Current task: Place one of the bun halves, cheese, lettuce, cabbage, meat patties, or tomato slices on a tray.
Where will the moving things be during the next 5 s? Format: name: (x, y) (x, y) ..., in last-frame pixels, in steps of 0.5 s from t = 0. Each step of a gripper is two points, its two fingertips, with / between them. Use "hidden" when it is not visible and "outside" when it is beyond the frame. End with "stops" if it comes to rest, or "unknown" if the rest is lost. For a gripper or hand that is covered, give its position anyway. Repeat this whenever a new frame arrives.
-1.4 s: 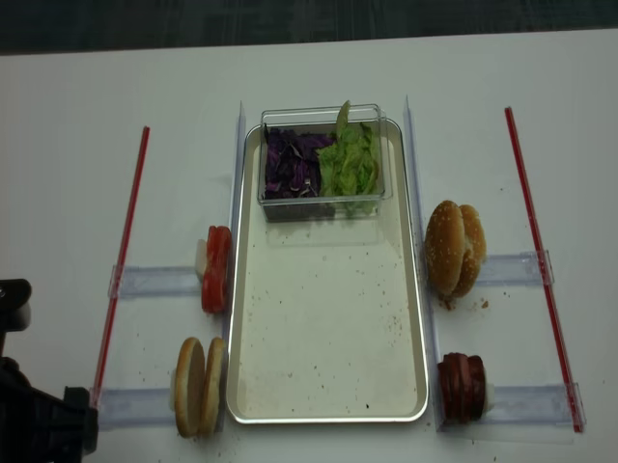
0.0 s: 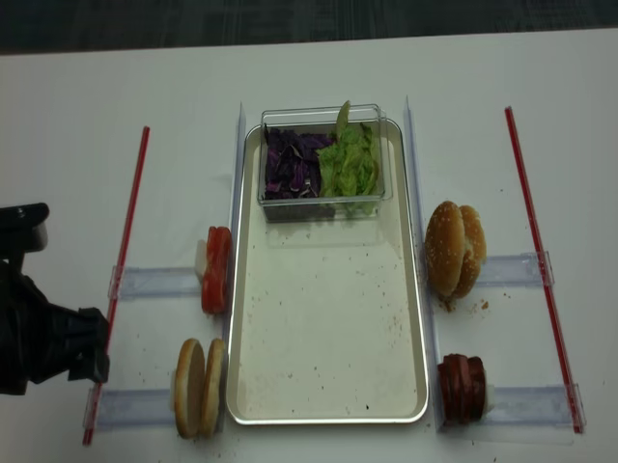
plain bun half: (211, 386) (211, 386) (211, 386) (211, 386) (211, 386) (211, 386) (211, 386) (211, 386) (211, 376) (211, 358) (209, 326)
black robot gripper: (95, 378)/(23, 386) (111, 376)/(40, 384) (185, 364)/(111, 360) (246, 410)/(171, 402) (259, 404)/(183, 394) (256, 395)/(183, 385) (235, 382)/(192, 377) (223, 378)/(202, 376) (221, 364)/(203, 362) (220, 343)/(203, 341) (219, 310)/(201, 308)

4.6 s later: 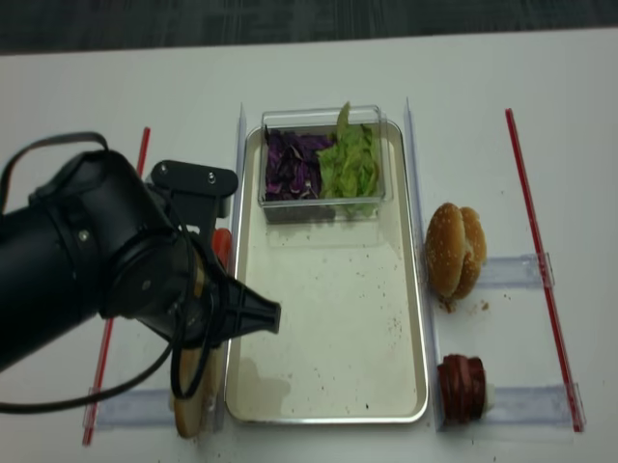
plain bun half: (210, 353) (208, 318) (212, 297) (258, 293) (334, 293) (339, 293) (332, 306) (327, 319) stops
black robot gripper: (220, 337)/(203, 335) (218, 301)/(201, 299) (222, 280)/(204, 278) (265, 274)/(248, 275) (336, 272)/(320, 277) (342, 273)/(326, 278) (336, 285)/(322, 292) (338, 291)/(299, 296) (340, 288)/(280, 291) (337, 276)/(283, 278) (333, 258)/(288, 258)

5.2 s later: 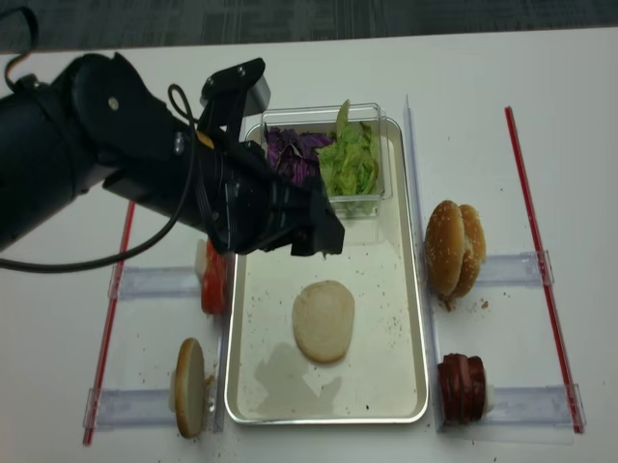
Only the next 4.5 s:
black robot gripper: (332, 252)/(290, 252) (253, 289)/(203, 270) (232, 280)/(177, 261) (176, 275)/(117, 266) (121, 271)/(57, 270) (90, 296)/(36, 298) (76, 340)/(42, 341) (62, 385)/(48, 384) (51, 408)/(45, 407) (45, 412)/(40, 412)

